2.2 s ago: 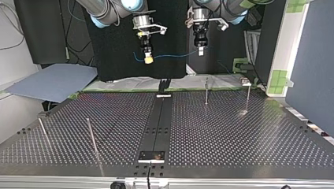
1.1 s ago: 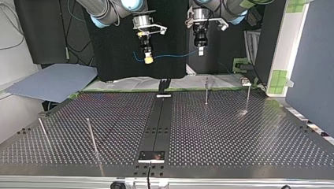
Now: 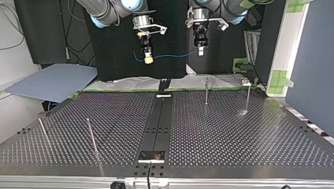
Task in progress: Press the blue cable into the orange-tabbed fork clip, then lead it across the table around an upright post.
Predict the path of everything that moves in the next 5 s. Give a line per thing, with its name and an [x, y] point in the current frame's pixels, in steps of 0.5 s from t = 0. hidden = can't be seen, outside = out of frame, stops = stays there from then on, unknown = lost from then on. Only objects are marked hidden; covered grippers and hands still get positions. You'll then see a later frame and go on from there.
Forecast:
blue cable: [186, 55] [186, 55] [186, 55] [186, 55] [186, 55] [186, 55] [186, 55] [189, 50] [191, 47] [193, 52] [194, 57]
robot's left gripper: [201, 55] [201, 55] [201, 55] [201, 55] [201, 55] [201, 55] [201, 55] [203, 48] [204, 47] [205, 48] [210, 57]
robot's right gripper: [149, 60] [149, 60] [149, 60] [149, 60] [149, 60] [149, 60] [149, 60] [155, 56] [156, 50] [157, 53] [163, 61]

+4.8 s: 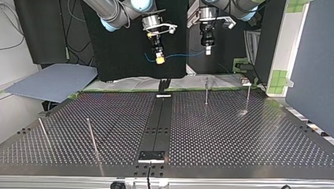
blue cable: [194, 55] [195, 59] [195, 64] [195, 70] [194, 74] [195, 77] [195, 77] [195, 77] [194, 78] [193, 80] [192, 83]
robot's left gripper: [208, 54] [215, 61] [222, 66] [219, 71] [217, 74] [217, 79] [217, 79] [217, 77] [217, 82] [218, 89] [221, 94]
robot's right gripper: [161, 60] [166, 63] [168, 66] [162, 72] [159, 77] [160, 78] [161, 77] [161, 78] [160, 79] [158, 82] [152, 87]

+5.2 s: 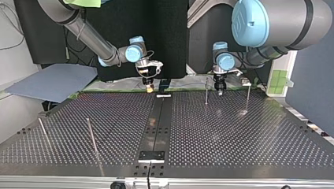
blue cable: [191, 84] [190, 84] [192, 85] [195, 86] [196, 86] [197, 86] stops
robot's left gripper: [221, 94] [219, 94] [219, 88] [214, 79] [213, 75] [212, 74] [205, 71] [206, 68] [207, 73] stops

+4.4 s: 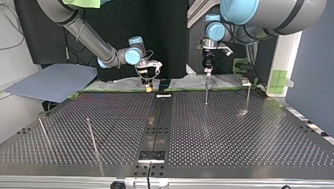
robot's left gripper: [208, 73] [208, 73] [209, 72] [202, 72] [198, 79] [196, 83] [196, 86] [196, 80] [194, 83] [195, 87] [194, 87]

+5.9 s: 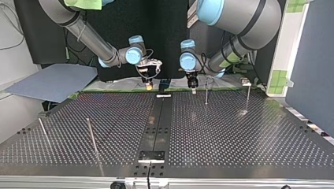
blue cable: [202, 85] [202, 85] [202, 85] [197, 88] [193, 90] [188, 94] [185, 100] [181, 105] [176, 112] [170, 119] [163, 121]
robot's left gripper: [194, 91] [194, 90] [195, 90] [192, 95] [185, 97] [184, 102] [184, 108] [181, 115] [174, 124] [165, 133] [158, 137]
robot's right gripper: [150, 86] [150, 86] [150, 86] [148, 90] [146, 95] [142, 103] [135, 111] [125, 120] [118, 123] [108, 124] [94, 130]

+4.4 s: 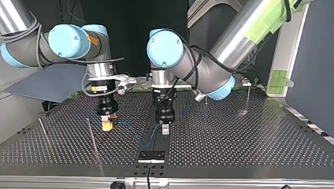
blue cable: [171, 118] [164, 121] [157, 123] [150, 124] [144, 124] [138, 122] [137, 120] stops
robot's left gripper: [166, 133] [160, 135] [146, 139] [133, 142] [119, 137] [112, 136] [103, 141] [107, 135] [108, 138] [111, 137] [114, 135]
robot's right gripper: [110, 124] [98, 128] [81, 134] [68, 135] [53, 136] [43, 136] [46, 134] [46, 136] [45, 139] [49, 139] [49, 138]

